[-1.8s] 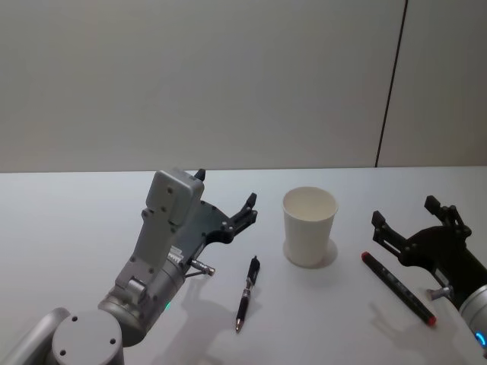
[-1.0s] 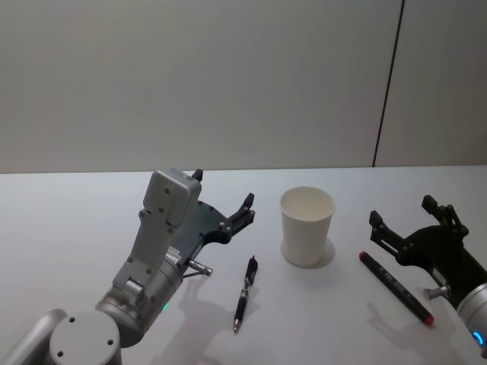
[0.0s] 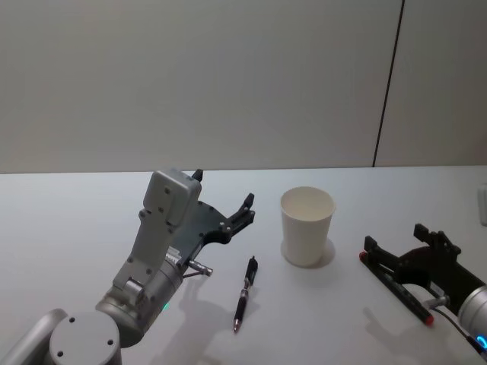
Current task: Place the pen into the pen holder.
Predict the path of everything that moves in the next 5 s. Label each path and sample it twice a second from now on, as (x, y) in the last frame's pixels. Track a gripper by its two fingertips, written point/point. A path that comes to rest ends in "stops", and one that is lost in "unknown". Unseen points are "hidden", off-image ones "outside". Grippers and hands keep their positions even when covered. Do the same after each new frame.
black marker with red ends: (396, 288) (396, 288) (396, 288) (396, 288) (396, 288) (396, 288) (396, 288) (396, 288) (396, 288) (395, 281) (395, 270)
robot's right gripper: (367, 243)/(415, 229) (382, 258)/(428, 248) (387, 260)/(432, 252) (383, 257)/(426, 250) (372, 259)/(412, 247) (364, 265)/(401, 251) (360, 274)/(396, 259) (362, 278)/(392, 264) (370, 275)/(384, 269) (374, 274)/(381, 271) (374, 261)/(381, 258)

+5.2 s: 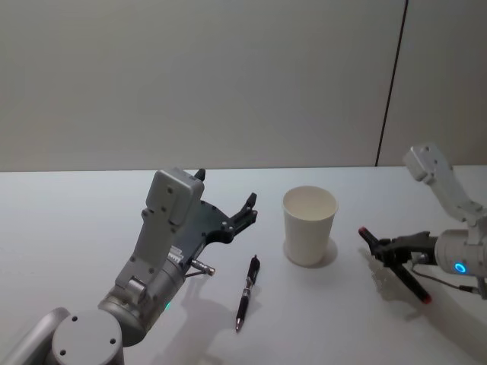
black marker with red ends: (395, 265) (385, 238) (375, 210) (357, 180) (339, 150) (325, 138) (314, 142) (308, 150) (299, 195) (294, 215) (294, 215)
robot's right gripper: (372, 250)/(379, 247) (366, 221)/(373, 217) (356, 192)/(363, 188) (341, 165)/(349, 159) (323, 135)/(331, 128) (310, 122)/(317, 115) (301, 129)/(308, 123) (295, 137)/(301, 131) (286, 144)/(301, 129) (278, 152)/(306, 123) (280, 152)/(311, 121)

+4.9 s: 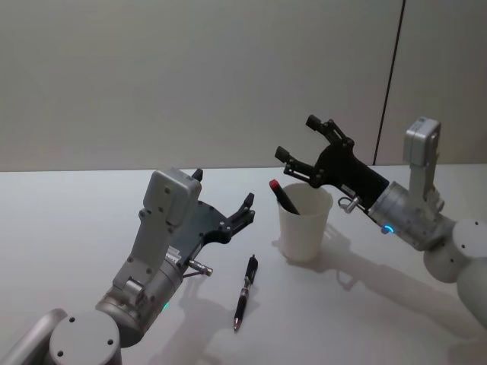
robot's left gripper: (200, 175)/(248, 200) (200, 175)/(248, 200) (200, 175)/(248, 200) (200, 175)/(248, 200) (200, 175)/(248, 200) (200, 175)/(248, 200) (200, 178)/(248, 203) (201, 195)/(247, 217) (203, 218)/(248, 239) (204, 244)/(248, 264) (207, 262)/(251, 281)
robot's right gripper: (278, 151)/(309, 120) (292, 146)/(326, 116) (315, 144)/(356, 117) (340, 165)/(389, 144) (367, 186)/(421, 174) (383, 198)/(439, 190) (388, 202)/(444, 195) stops

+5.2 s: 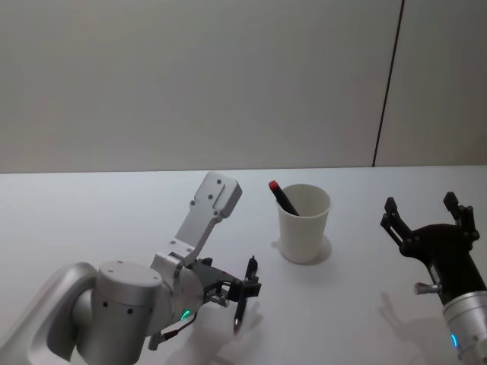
black ballpoint pen: (246, 294) (246, 294) (246, 294) (245, 293) (244, 293) (243, 293) (237, 287) (231, 280) (215, 235) (201, 193) (202, 163)
robot's left gripper: (208, 265)/(252, 285) (211, 273)/(254, 292) (213, 279)/(256, 299) (215, 283)/(257, 303) (221, 288)/(253, 303) (229, 297)/(244, 305) (230, 302)/(238, 306) (220, 289)/(227, 292) (204, 246)/(211, 249) (186, 205)/(193, 208) (179, 172)/(187, 175)

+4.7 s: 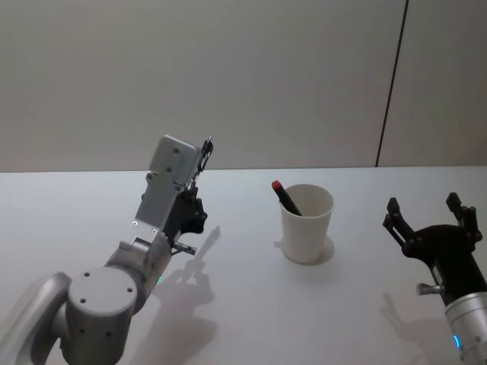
black ballpoint pen: (196, 176) (206, 154) (216, 131) (237, 147) (258, 163) (275, 176) (279, 180) stops
robot's left gripper: (180, 191)/(188, 194) (182, 162)/(190, 166) (202, 148)/(210, 152) (228, 155)/(235, 161) (250, 177)/(255, 184) (257, 188)/(263, 196) (260, 191)/(265, 199) stops
robot's right gripper: (390, 203)/(446, 196) (390, 203)/(446, 196) (390, 203)/(446, 196) (390, 203)/(446, 196) (390, 203)/(446, 196) (390, 203)/(446, 196) (384, 203)/(440, 195) (363, 207)/(415, 193) (358, 206)/(409, 192) (341, 204)/(389, 188) (321, 201)/(366, 184)

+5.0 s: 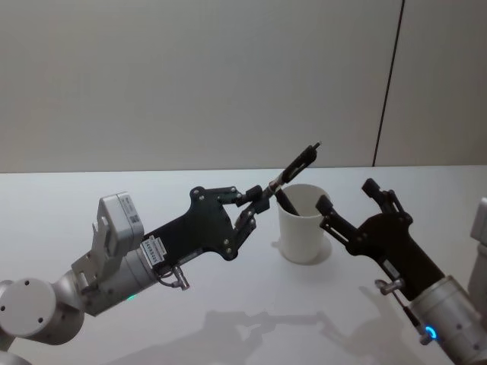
robot's right gripper: (321, 201)/(366, 184) (296, 199)/(338, 180) (280, 199)/(319, 176) (288, 199)/(328, 174) (296, 182)/(332, 163) (278, 176)/(313, 159) (256, 178)/(291, 160) (263, 170)/(284, 159) (286, 167)/(292, 164) (292, 166)/(297, 163) (294, 163)/(300, 161)

